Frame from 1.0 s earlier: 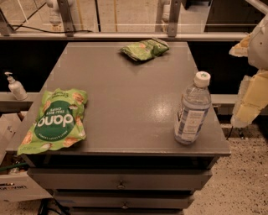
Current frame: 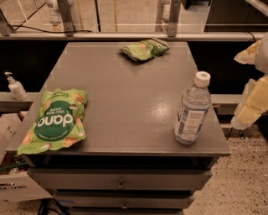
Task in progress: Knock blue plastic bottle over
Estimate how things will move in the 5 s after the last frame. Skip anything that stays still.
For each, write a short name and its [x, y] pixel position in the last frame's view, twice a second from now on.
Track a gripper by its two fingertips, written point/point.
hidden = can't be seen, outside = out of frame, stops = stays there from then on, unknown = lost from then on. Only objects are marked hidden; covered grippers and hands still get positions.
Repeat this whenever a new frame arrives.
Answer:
robot gripper: [237, 125]/[237, 58] [237, 128]/[243, 69] [230, 131]/[240, 80] [211, 131]/[225, 83] [194, 133]/[214, 84] [199, 134]/[222, 85] [204, 136]/[230, 85] [194, 135]/[227, 88] [185, 134]/[225, 92] [179, 138]/[218, 99] [167, 139]/[204, 103]

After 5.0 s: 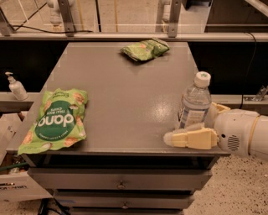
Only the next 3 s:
clear plastic bottle with blue label: [193, 110] [169, 102] [146, 94] [135, 84] [152, 72] [154, 70] [156, 68]
robot gripper: [167, 139]/[204, 103] [155, 125]/[193, 92] [143, 110]/[182, 81] [136, 101]/[174, 74] [137, 100]/[175, 73] [159, 106]/[197, 81] [181, 112]/[220, 89]

